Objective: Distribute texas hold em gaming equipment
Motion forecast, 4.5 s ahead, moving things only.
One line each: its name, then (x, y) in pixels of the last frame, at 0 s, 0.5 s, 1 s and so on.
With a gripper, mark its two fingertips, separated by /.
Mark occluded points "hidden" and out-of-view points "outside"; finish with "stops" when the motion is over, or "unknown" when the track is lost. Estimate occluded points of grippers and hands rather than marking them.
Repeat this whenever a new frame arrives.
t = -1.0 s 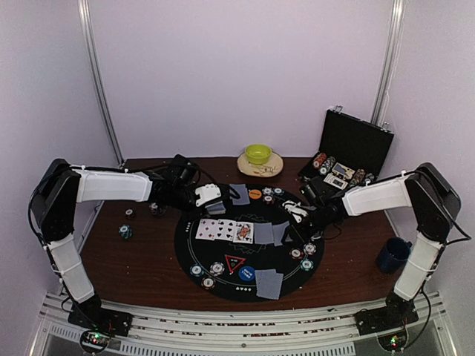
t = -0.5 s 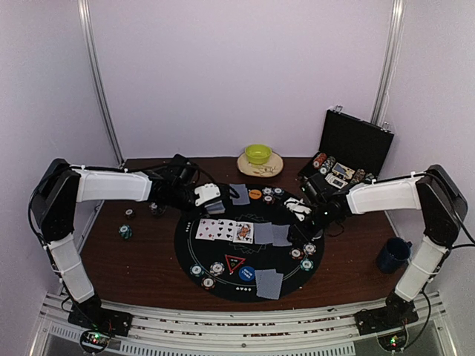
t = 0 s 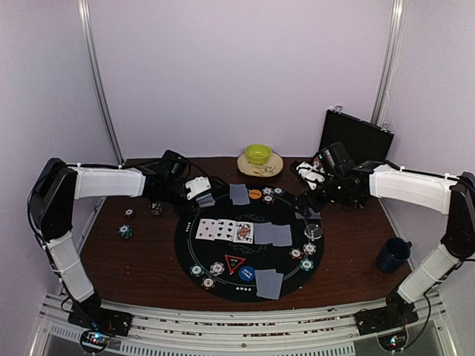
deck of blue-backed cards: (203, 200) (198, 192) (192, 185) (185, 187) (182, 196) (181, 202) (182, 207) (183, 211) stops
left gripper: (209, 192)/(200, 208) (203, 184)/(195, 199) (196, 178)/(189, 192) (189, 180)/(183, 194) (185, 188)/(181, 203) (183, 195)/(180, 209) (183, 199)/(181, 214) (182, 202)/(182, 218) (149, 197)/(147, 207) (117, 192)/(112, 196)
right gripper: (298, 210)/(307, 217) (317, 195)/(328, 202) (324, 192)/(335, 200) (325, 192)/(335, 200) (325, 192)/(335, 200) (325, 192)/(335, 200) (325, 192)/(335, 200) (325, 192)/(336, 200) (349, 182)/(355, 191) (372, 171)/(375, 181)

